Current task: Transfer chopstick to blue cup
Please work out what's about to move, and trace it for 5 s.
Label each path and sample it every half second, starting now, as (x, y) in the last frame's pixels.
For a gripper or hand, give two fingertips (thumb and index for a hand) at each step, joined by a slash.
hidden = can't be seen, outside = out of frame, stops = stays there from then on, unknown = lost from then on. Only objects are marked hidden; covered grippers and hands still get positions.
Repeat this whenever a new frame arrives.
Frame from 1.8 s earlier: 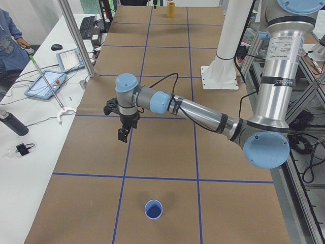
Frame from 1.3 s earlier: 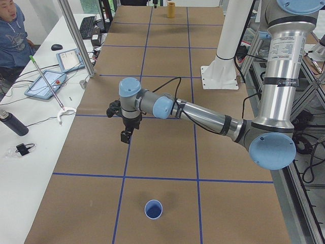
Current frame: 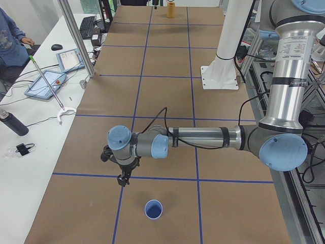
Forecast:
blue cup: (153, 209) (153, 209) (153, 209) hidden hidden hidden (150, 201) (147, 175) (141, 129) (135, 86) (142, 77)
hand on the left: outside outside (13, 69)/(12, 73) (18, 66)/(17, 69) (23, 62)/(23, 65) (29, 58)/(30, 61) stops
hand on the right: (30, 44)/(35, 44) (35, 43)/(39, 42) (40, 42)/(44, 41) (41, 44)/(44, 42) (39, 46)/(42, 45) (38, 48)/(41, 47) stops
robot's left gripper: (128, 182)/(138, 165) (139, 202)/(145, 183) (144, 215)/(151, 195) (151, 232)/(157, 211) (153, 238)/(158, 216) (153, 235)/(156, 218) (152, 219)/(152, 217) (144, 187)/(144, 185) (130, 136)/(130, 135) (136, 87)/(136, 86) (145, 69)/(145, 68)

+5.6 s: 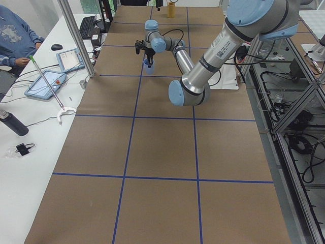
robot's left gripper: (150, 68)/(150, 67) (153, 70)/(153, 69) (153, 70)/(153, 70) (152, 70)/(152, 63) (153, 72)/(153, 62) (152, 74)/(152, 65) stops
robot's right gripper: (159, 11)/(157, 8) (159, 11)/(158, 8) (159, 11)/(158, 8) (159, 11)/(158, 8) (162, 6)/(162, 2) outside outside outside outside (166, 2)/outside (167, 1)/outside

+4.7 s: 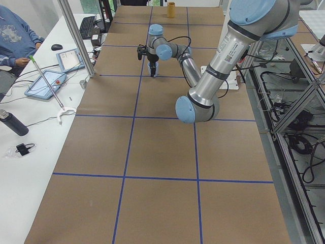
robot's right gripper: (167, 2)/outside outside outside outside outside outside outside outside outside outside outside

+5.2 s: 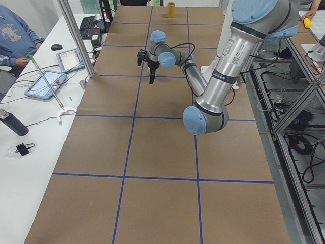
pink chopstick: hidden hidden (153, 40) (152, 43) (152, 46) (151, 49) (150, 50) (150, 51) (149, 52) hidden hidden
robot's left gripper: (151, 84)/(151, 74) (146, 90)/(148, 80) (142, 96)/(144, 86) (141, 97)/(143, 87) (141, 97)/(143, 88) (141, 98)/(143, 88) (141, 98)/(143, 88) (141, 97)/(143, 88) (141, 97)/(143, 87) (140, 98)/(143, 88) (136, 101)/(139, 90)
robot's right gripper: outside (147, 8)/(147, 8) (149, 24)/(149, 24) (150, 34)/(150, 34) (149, 36)/(150, 36) (148, 35)/(149, 34) (147, 36)/(147, 35) (147, 38)/(147, 37) (145, 37)/(149, 35) (144, 27)/(149, 25) (149, 18)/(151, 15)

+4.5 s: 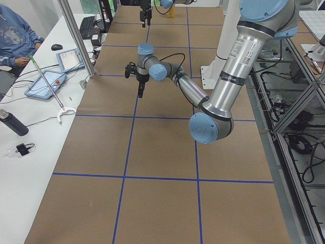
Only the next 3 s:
hand on the left: (28, 58)/(29, 61) outside outside outside (29, 60)/(28, 62) (31, 55)/(32, 57) (32, 52)/(35, 53)
robot's left gripper: (140, 97)/(143, 88) (136, 100)/(139, 89) (128, 117)/(134, 105) (123, 133)/(130, 120) (124, 146)/(131, 132) (126, 145)/(133, 130) (127, 139)/(134, 125)
robot's right gripper: (144, 28)/(149, 26) (149, 19)/(151, 16) (155, 12)/(155, 8) stops

